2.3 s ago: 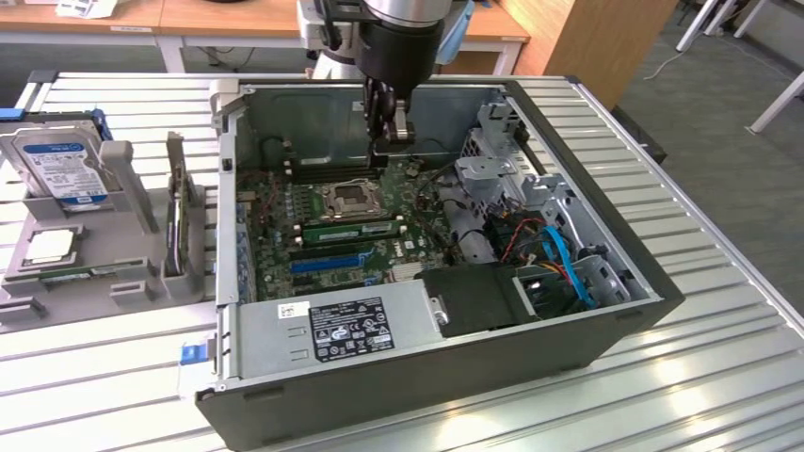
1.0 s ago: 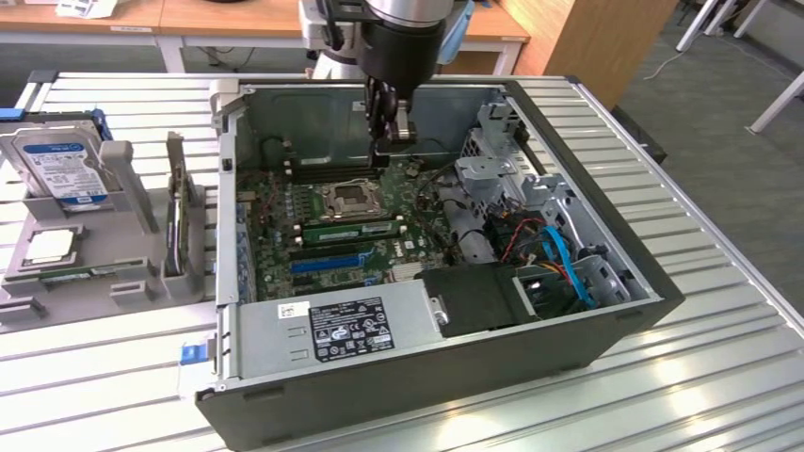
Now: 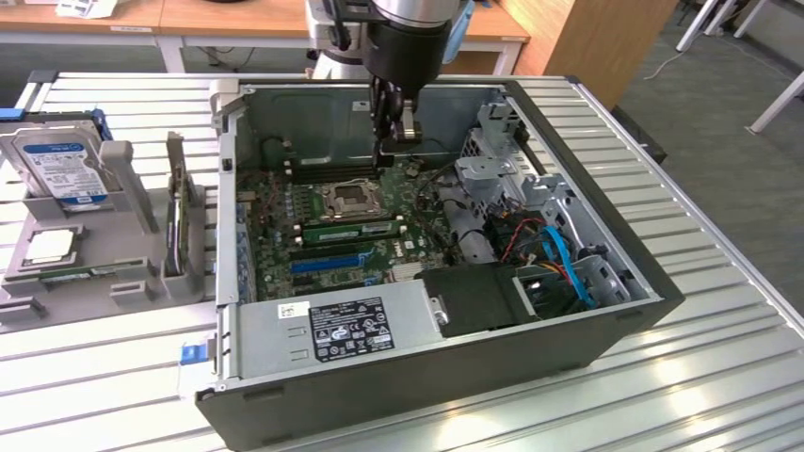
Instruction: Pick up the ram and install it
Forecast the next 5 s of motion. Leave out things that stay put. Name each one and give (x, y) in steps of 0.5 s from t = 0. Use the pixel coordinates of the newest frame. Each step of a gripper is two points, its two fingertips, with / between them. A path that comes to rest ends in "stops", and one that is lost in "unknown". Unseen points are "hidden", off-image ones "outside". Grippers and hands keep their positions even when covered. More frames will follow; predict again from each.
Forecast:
black robot gripper: (384, 167)/(386, 162) (389, 166)/(390, 161) (393, 166)/(394, 161) (397, 166)/(398, 161) (401, 166)/(403, 161) (406, 166)/(407, 161) (408, 166)/(410, 161) (408, 168)/(410, 163) (408, 170)/(410, 165) stops

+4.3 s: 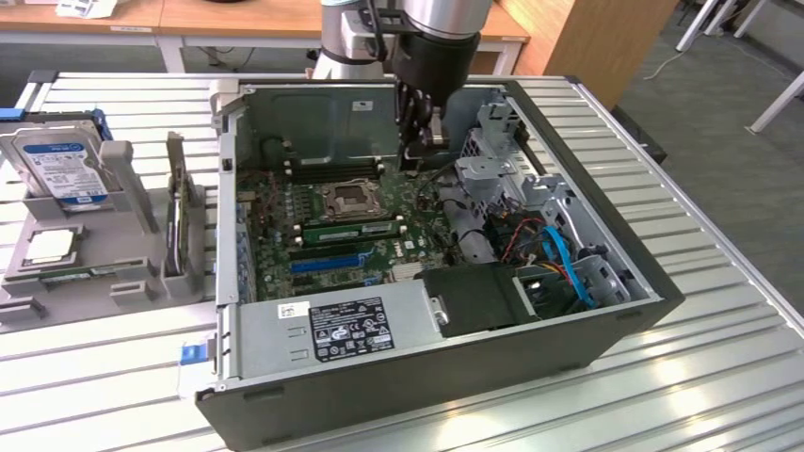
black robot gripper: (408, 171)/(410, 166) (408, 175)/(409, 169) (407, 178)/(408, 173) (406, 181)/(407, 176) (405, 184)/(407, 179) (404, 187)/(406, 182) (404, 190)/(405, 185) (404, 193)/(405, 188) (403, 196)/(405, 191) stops

